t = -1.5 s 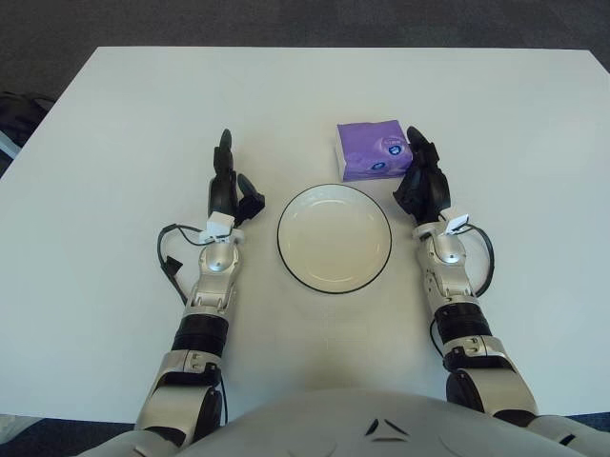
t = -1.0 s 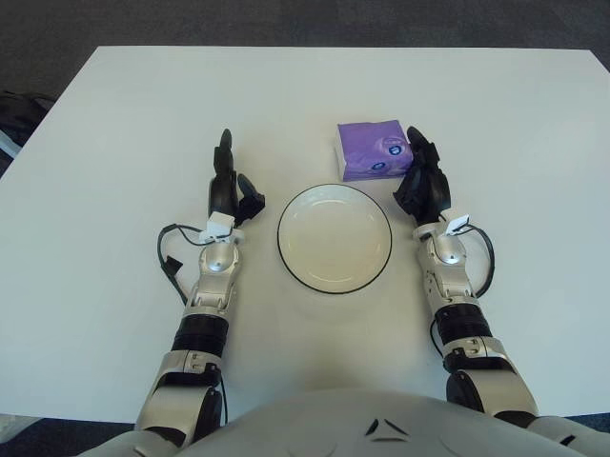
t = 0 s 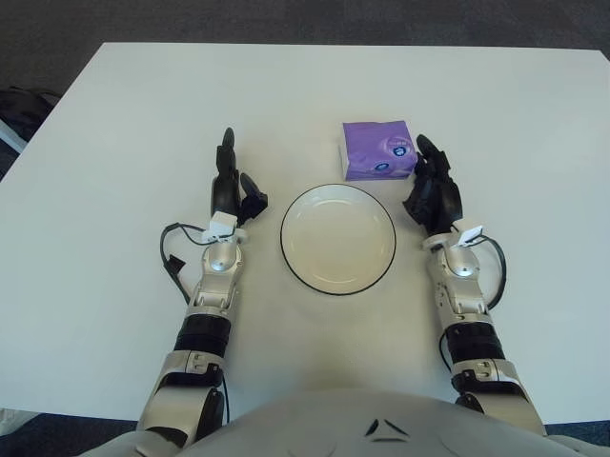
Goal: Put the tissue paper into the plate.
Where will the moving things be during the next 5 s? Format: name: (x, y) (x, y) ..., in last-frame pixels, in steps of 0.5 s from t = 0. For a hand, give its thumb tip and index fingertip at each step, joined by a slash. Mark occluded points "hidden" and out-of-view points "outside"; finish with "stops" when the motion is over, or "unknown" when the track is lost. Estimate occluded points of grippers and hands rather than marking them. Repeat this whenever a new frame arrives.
right robot hand: (419, 158)/(419, 136) (449, 153)/(457, 120) (478, 148)/(496, 104) (485, 109)/(506, 54) (433, 106)/(449, 35) (403, 125)/(420, 22) (396, 145)/(398, 41) (390, 151)/(379, 58) (384, 157)/(360, 74) (383, 161)/(356, 87) (381, 164)/(354, 96)

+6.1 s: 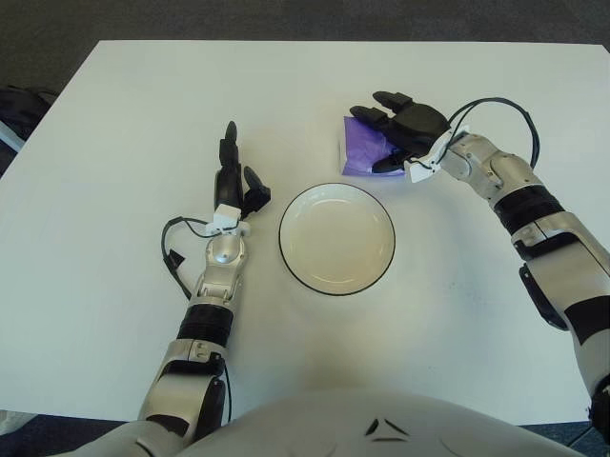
purple tissue pack: (376, 147) (376, 146) (375, 146) (374, 145) (372, 144) (370, 143) (370, 143) (369, 144) (367, 140) (365, 127) (363, 114)
right robot hand: (373, 169)/(351, 109) (371, 169)/(350, 110) (369, 168)/(349, 110) (366, 167)/(348, 111) (363, 165)/(348, 114) (360, 159)/(356, 118) (360, 156)/(358, 121) (362, 156)/(356, 125) (364, 150)/(359, 120) (368, 136)/(367, 106) (373, 122)/(375, 91)

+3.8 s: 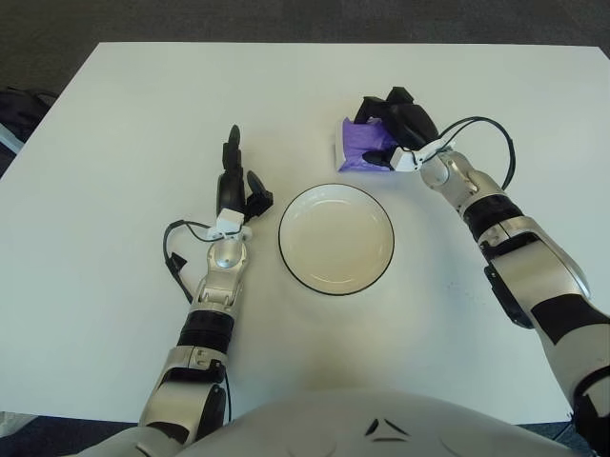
purple tissue pack: (368, 145) (366, 132) (364, 119) (360, 113) (351, 119) (343, 124) (342, 143) (344, 165) (344, 181) (341, 185) (332, 226)
right robot hand: (362, 156)/(356, 126) (367, 142)/(364, 111) (371, 128)/(372, 97) (371, 123)/(374, 91) (365, 131)/(368, 96) (360, 140)/(362, 101) (360, 158)/(362, 121) (362, 179)/(363, 145) (362, 193)/(362, 161) (359, 196)/(359, 165) (359, 211)/(322, 151)

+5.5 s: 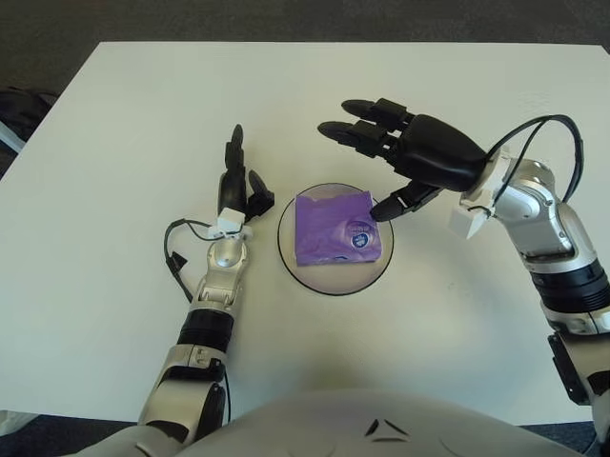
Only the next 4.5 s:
right robot hand: (371, 214)/(318, 128) (370, 188)/(340, 103) (370, 161)/(361, 78) (380, 144)/(383, 99) (390, 139)/(395, 120) (396, 137)/(400, 119) (396, 140)/(400, 121) (398, 142)/(401, 124) (402, 144)/(404, 126) (406, 145)/(407, 126)

